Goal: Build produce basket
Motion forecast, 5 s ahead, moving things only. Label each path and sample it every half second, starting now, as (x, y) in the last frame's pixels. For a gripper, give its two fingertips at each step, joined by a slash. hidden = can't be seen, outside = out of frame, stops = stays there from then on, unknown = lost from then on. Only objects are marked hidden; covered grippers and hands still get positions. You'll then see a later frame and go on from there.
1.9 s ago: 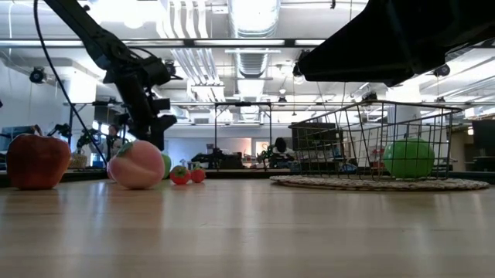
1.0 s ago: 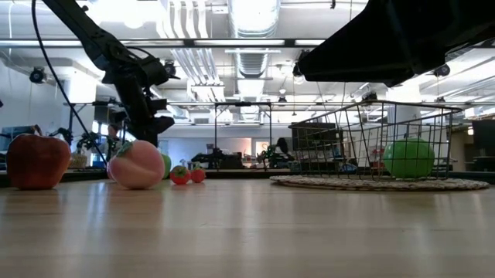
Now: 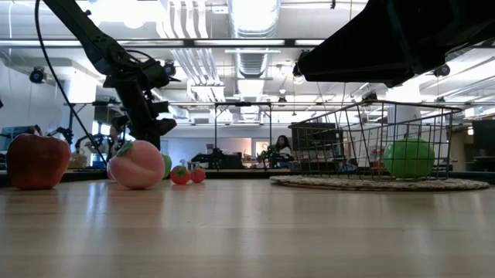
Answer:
green apple: (157, 165) (157, 165) (157, 164) (160, 157) (196, 127) (269, 92) (308, 117) (333, 133) (337, 135) (334, 148) (332, 152)
robot's left gripper: (152, 147)/(155, 148) (151, 148)/(154, 149) (152, 148)/(154, 149) (154, 141)/(154, 141) (193, 107)/(193, 107) (276, 65)/(276, 65) (324, 93)/(324, 93) (326, 113)/(326, 113) (331, 115)/(331, 115) (324, 133)/(324, 133) (323, 134)/(323, 134)
robot's right gripper: (296, 103)/(301, 106) (296, 103)/(301, 106) (296, 103)/(301, 106) (298, 103)/(303, 105) (401, 18)/(387, 39) outside outside stops

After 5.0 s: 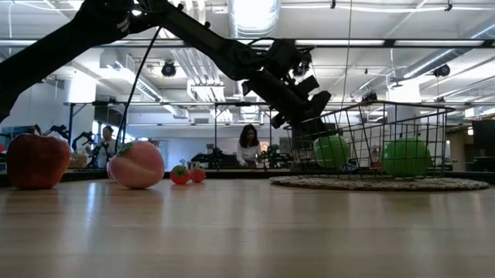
green apple: (332, 152) (320, 159) stops
pink peach: (137, 164) (137, 164) (137, 164) (137, 164) (137, 164) (137, 164) (137, 164) (137, 164) (137, 164) (128, 164) (116, 163)
robot's left gripper: (323, 134)/(323, 134) (321, 135)/(323, 135) (311, 100)/(313, 99) (256, 40)/(257, 39) (202, 47)/(202, 47) (133, 26)/(133, 26) (69, 99)/(69, 99) (73, 127)/(73, 127) (84, 143)/(84, 143) (87, 156)/(87, 156) (88, 156)/(88, 156)
robot's right gripper: outside outside outside outside (339, 6)/(333, 33) (246, 38)/(253, 48) (153, 100)/(167, 100) (148, 125)/(166, 126) (139, 148)/(161, 155) (115, 172)/(136, 176) (113, 170)/(128, 171)

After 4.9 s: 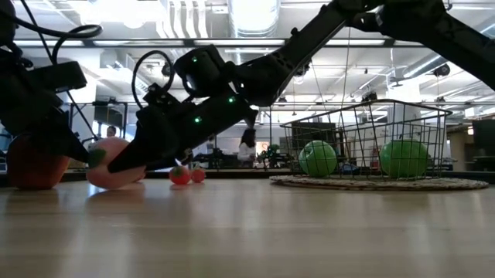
pink peach: (115, 163) (119, 164) (165, 141) (253, 100) (326, 87) (338, 132) (341, 143) (345, 155) (346, 161) stops
robot's left gripper: (88, 156)/(88, 157) (90, 150)/(90, 150) (90, 149)/(90, 149) (96, 145)/(96, 145) (101, 141)/(101, 141) stops
robot's right gripper: (113, 171)/(129, 172) (119, 176)/(132, 177) (152, 163)/(165, 164) (248, 73)/(262, 80) (337, 114)/(356, 120) (329, 144)/(349, 147) (333, 167)/(354, 166) (334, 177)/(357, 174) (338, 168)/(364, 165) (346, 141)/(370, 140) (335, 93)/(356, 98)

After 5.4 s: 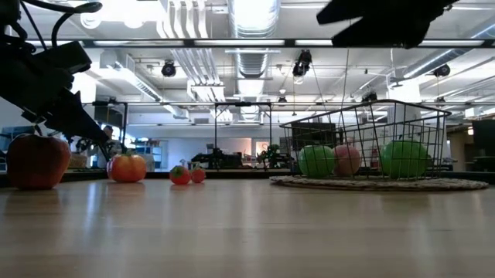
red apple: (38, 161) (38, 161) (38, 161) (38, 161) (38, 161) (38, 161) (39, 161) (67, 162) (83, 163) (102, 165) (122, 167)
orange-red tomato: (127, 168) (127, 168) (127, 168) (127, 168) (127, 168) (127, 168) (127, 168) (127, 168) (127, 168) (131, 167) (137, 167)
robot's left gripper: (106, 136)/(106, 136) (112, 116)/(112, 116) (75, 90)/(74, 86) (39, 100)/(27, 103) (20, 94)/(31, 96) outside/(9, 133) outside/(26, 179) (36, 174)/(60, 179) (54, 170)/(79, 174) (60, 172)/(89, 178) (74, 163)/(101, 167)
robot's right gripper: (318, 49)/(332, 64) (289, 78)/(308, 94) (259, 56)/(284, 62) (270, 76)/(292, 80) (276, 91)/(296, 91) (277, 95)/(296, 92) (277, 96)/(296, 93) (276, 93)/(296, 93) (265, 88)/(290, 93) (261, 84)/(287, 91) (261, 82)/(287, 90)

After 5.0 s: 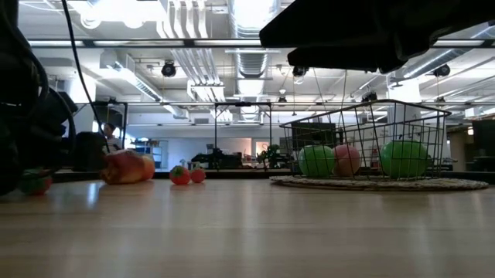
red apple: (122, 167) (122, 167) (122, 167) (123, 167) (127, 168) (123, 168) (108, 168) (92, 168) (92, 168) (98, 167) (103, 167)
robot's left gripper: (74, 163)/(101, 167) (76, 152)/(100, 159) (92, 134)/(114, 135) (97, 146)/(118, 146) (115, 153)/(135, 158) (110, 153)/(130, 157) (91, 141)/(112, 144) (73, 159)/(100, 160) (71, 170)/(95, 174) (83, 167)/(106, 171) (88, 173)/(106, 177)
robot's right gripper: (261, 82)/(287, 90) (254, 81)/(282, 90) (254, 84)/(281, 89) (255, 86)/(281, 89) (255, 88)/(281, 90) (252, 89)/(277, 92) stops

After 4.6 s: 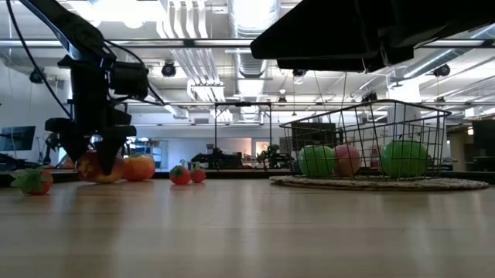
red apple: (100, 167) (104, 168) (121, 141) (174, 85) (212, 79) (233, 66) (235, 59) (247, 69) (263, 81) (306, 72) (355, 111)
robot's left gripper: (82, 167)/(105, 171) (88, 172)/(107, 176) (101, 151)/(115, 152) (185, 99)/(187, 87) (224, 98)/(222, 90) (247, 87)/(242, 81) (246, 82)/(242, 75) (247, 81)/(243, 74) (244, 97)/(239, 93) (226, 136)/(224, 138) (230, 128)/(229, 124)
robot's right gripper: (252, 91)/(276, 93) (252, 92)/(276, 93) (262, 98)/(285, 95) (327, 28)/(341, 47) (302, 83)/(323, 87) (258, 8)/(270, 32) (234, 31)/(242, 44) (241, 46)/(242, 46) (253, 65)/(253, 65) (305, 51)/(305, 51) (356, 107)/(356, 107)

